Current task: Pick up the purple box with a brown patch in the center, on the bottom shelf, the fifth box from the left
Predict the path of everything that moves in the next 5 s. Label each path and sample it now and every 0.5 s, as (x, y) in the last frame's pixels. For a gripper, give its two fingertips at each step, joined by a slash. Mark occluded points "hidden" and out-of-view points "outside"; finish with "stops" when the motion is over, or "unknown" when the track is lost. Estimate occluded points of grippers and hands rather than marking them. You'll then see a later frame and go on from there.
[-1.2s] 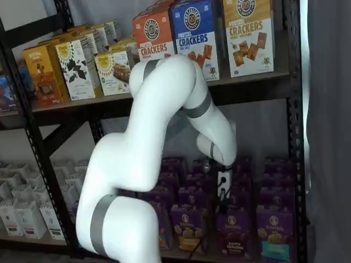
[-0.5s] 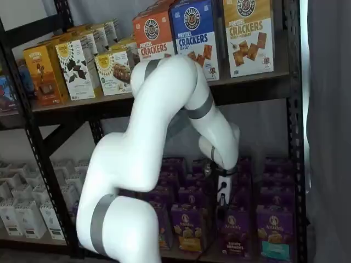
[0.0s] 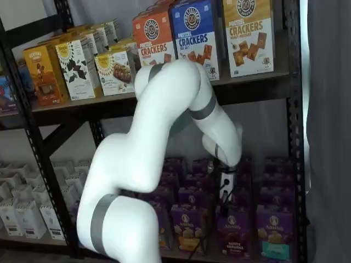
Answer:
purple Annie's box with brown patch: (234, 232) (234, 232) (234, 232) (234, 232) (234, 232) (234, 232) (234, 232) (234, 232) (233, 233) (227, 234) (222, 235)
gripper: (224, 214)/(226, 197) (227, 219)/(229, 202) (228, 222)/(230, 205) (230, 223)/(232, 207) (230, 222)/(232, 210) (231, 221)/(232, 211) (231, 220)/(231, 213) (231, 221)/(232, 214) (230, 220)/(231, 214) (227, 219)/(227, 213) (222, 221)/(223, 215)

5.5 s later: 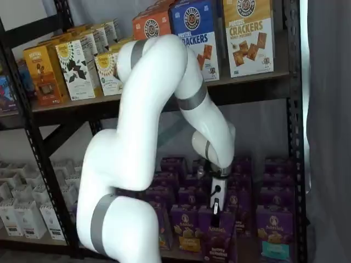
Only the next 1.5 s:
purple Annie's box with brown patch: (217, 236) (211, 239) (205, 242) (201, 243)
gripper: (215, 223)/(216, 216) (208, 225)/(209, 217) (200, 228)/(202, 221) (198, 234)/(200, 228)

